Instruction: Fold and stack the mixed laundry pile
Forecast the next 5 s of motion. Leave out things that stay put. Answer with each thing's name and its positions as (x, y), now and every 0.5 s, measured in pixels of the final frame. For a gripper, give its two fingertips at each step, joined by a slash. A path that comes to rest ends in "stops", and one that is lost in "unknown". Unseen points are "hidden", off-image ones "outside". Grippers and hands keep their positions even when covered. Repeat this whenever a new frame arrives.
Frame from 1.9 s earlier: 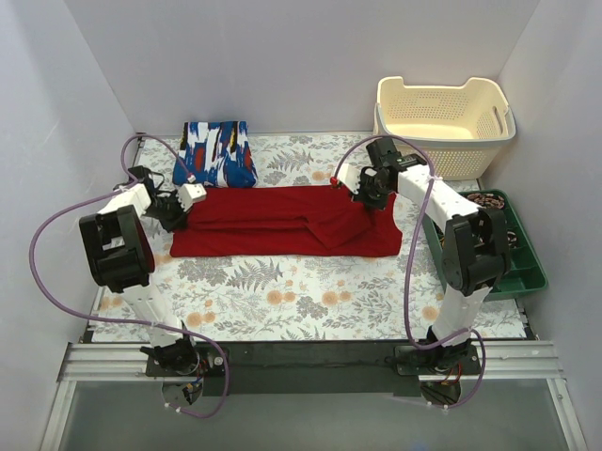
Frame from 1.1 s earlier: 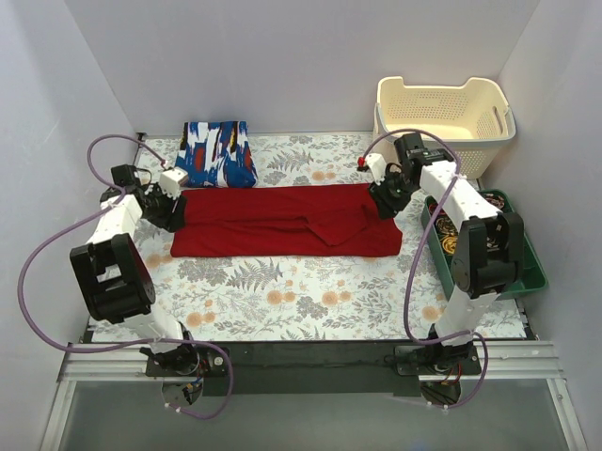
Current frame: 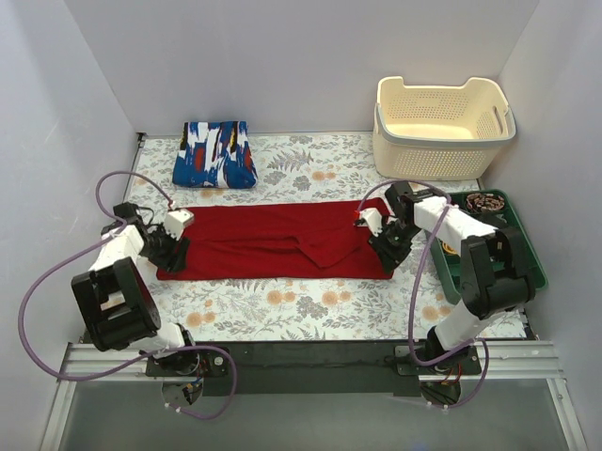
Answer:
red t-shirt: (277, 241) (279, 241) (279, 241) (279, 241) (279, 241) (279, 241) (279, 241) (276, 239) (271, 231) (272, 217) (280, 230)
robot's left gripper: (177, 260)/(186, 267) (291, 235)/(291, 251) (322, 262)/(318, 273) (323, 257)/(323, 257) (300, 237)/(300, 237) (290, 226)/(290, 226) (259, 207)/(266, 214) (206, 218)/(214, 221) (197, 233)/(203, 237) (216, 247)/(219, 253) (253, 271)/(253, 274)
robot's right gripper: (384, 272)/(387, 268) (369, 241)/(371, 239) (366, 250)/(368, 249) (367, 256)/(369, 255) (372, 257)/(373, 256) (373, 258)/(375, 257) (372, 252)/(374, 250) (356, 258)/(358, 257) (343, 202)/(344, 200) (353, 178)/(357, 174) (363, 189)/(367, 186)

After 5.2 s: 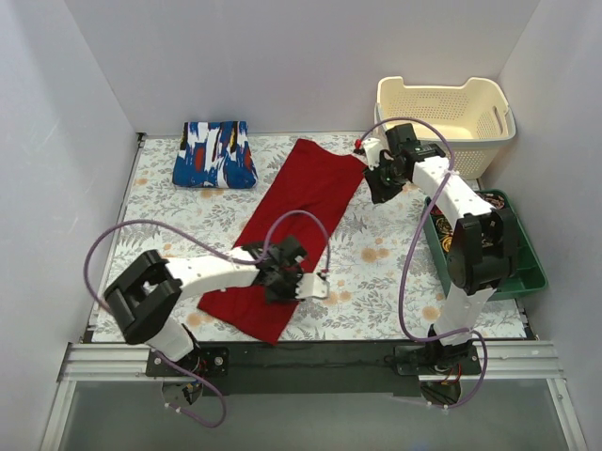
red t-shirt: (284, 240) (291, 248) (291, 241) (304, 226) (313, 214) (313, 214) (313, 214) (313, 218) (311, 223) (311, 213) (311, 204)
robot's left gripper: (284, 296)/(284, 300) (305, 249)/(307, 255) (254, 245)/(257, 249) (250, 242)/(262, 256) (253, 218)/(262, 242) (274, 295)/(270, 316) (279, 292)/(276, 307) (282, 297)/(282, 297) (285, 316)/(285, 316) (286, 252)/(286, 252) (286, 216)/(286, 216)
robot's right gripper: (371, 201)/(375, 198) (345, 224)/(347, 222) (325, 222)/(327, 221) (340, 193)/(346, 187) (340, 173)/(359, 144) (354, 302)/(349, 273) (355, 306)/(349, 289) (345, 293)/(345, 293) (344, 305)/(344, 305) (346, 257)/(346, 257) (340, 220)/(340, 220)

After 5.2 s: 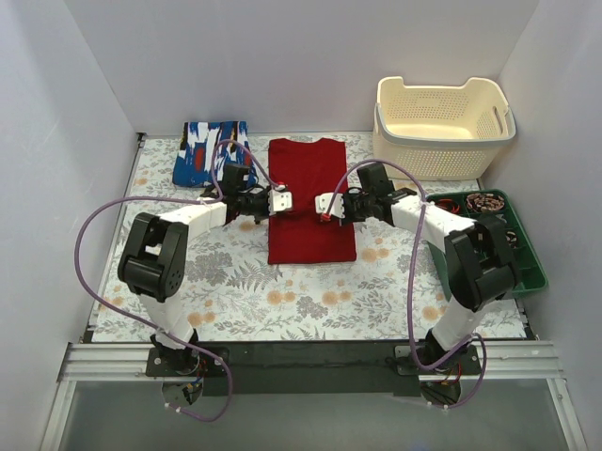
red t-shirt: (310, 201) (310, 199) (309, 198) (309, 198) (309, 198) (309, 198) (309, 198) (308, 198) (304, 230) (301, 243) (300, 239)
robot's left gripper: (286, 211)/(286, 211) (282, 206)/(282, 206) (280, 207)/(280, 207) (265, 180)/(270, 193) (275, 231)/(277, 244) (279, 248)/(279, 259) (278, 256)/(278, 262) (278, 243)/(278, 243) (266, 273)/(266, 273) (261, 246)/(261, 246) (264, 230)/(264, 230)
robot's right gripper: (338, 211)/(338, 211) (338, 208)/(338, 208) (336, 206)/(336, 206) (345, 199)/(347, 181) (342, 241)/(342, 230) (345, 261)/(344, 252) (342, 256)/(342, 252) (345, 241)/(345, 241) (352, 266)/(352, 266) (338, 236)/(338, 236) (327, 225)/(327, 225)

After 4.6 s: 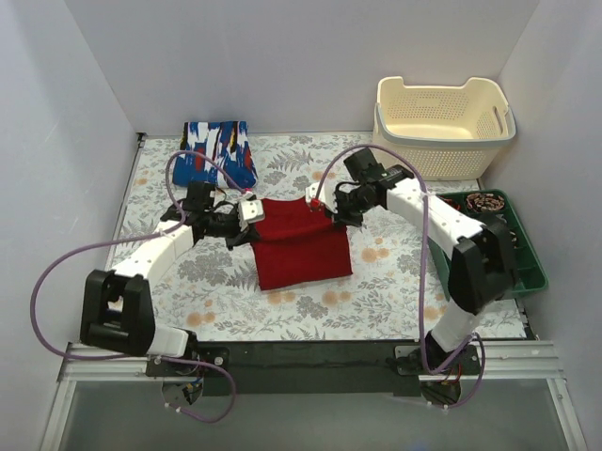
red t-shirt: (300, 243) (300, 238) (297, 293) (299, 295) (299, 295) (300, 294) (301, 289) (301, 288) (303, 285) (303, 281) (303, 277)
robot's left gripper: (260, 238)/(260, 238) (265, 232)/(265, 232) (265, 272)/(266, 273) (285, 261)/(284, 273) (300, 273)/(299, 283) (302, 280)/(302, 280) (307, 252)/(307, 252) (304, 256)/(304, 256) (307, 245)/(307, 245) (309, 239)/(309, 239) (305, 231)/(306, 241)
robot's right gripper: (334, 225)/(334, 225) (327, 226)/(327, 226) (335, 290)/(335, 288) (320, 252)/(322, 245) (307, 262)/(310, 258) (307, 262)/(310, 259) (307, 262)/(310, 259) (307, 247)/(310, 243) (306, 249)/(307, 247) (305, 250)/(306, 248) (314, 240)/(318, 233)

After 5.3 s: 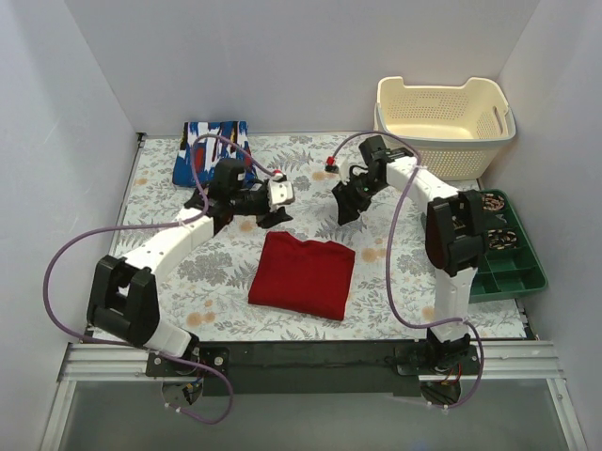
red t-shirt: (303, 275) (303, 275) (303, 275) (303, 275) (307, 263) (308, 263) (307, 261) (303, 253) (302, 249) (300, 246) (299, 242)
robot's left gripper: (291, 205)/(293, 217) (275, 228)/(277, 236) (277, 230)/(279, 238) (276, 237)/(276, 237) (272, 219)/(273, 224) (275, 217)/(277, 226) (273, 221)/(273, 221) (269, 215)/(269, 215) (270, 207)/(271, 211) (271, 214)/(271, 214) (264, 200)/(264, 200)
robot's right gripper: (337, 224)/(343, 215) (340, 251)/(346, 240) (342, 255)/(346, 250) (346, 248)/(346, 248) (351, 237)/(351, 237) (349, 238)/(349, 238) (350, 237)/(350, 237) (347, 227)/(347, 227) stops

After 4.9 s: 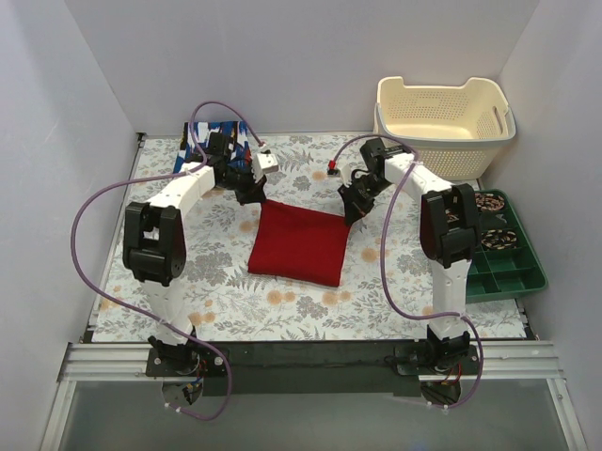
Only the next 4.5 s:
red t-shirt: (299, 242) (299, 236) (301, 229) stops
robot's left gripper: (266, 200)/(266, 200) (265, 198)/(265, 198) (252, 181)/(264, 190) (293, 233)/(303, 226) (284, 254)/(291, 239) (278, 198)/(285, 189) (284, 200)/(291, 190) (259, 175)/(269, 171) (259, 207)/(275, 203) (261, 200)/(277, 197)
robot's right gripper: (346, 223)/(346, 223) (343, 212)/(343, 212) (338, 201)/(355, 189) (302, 244)/(314, 248) (312, 253)/(320, 265) (314, 203)/(320, 208) (320, 200)/(328, 206) (334, 178)/(347, 179) (344, 202)/(361, 205) (334, 203)/(351, 204)

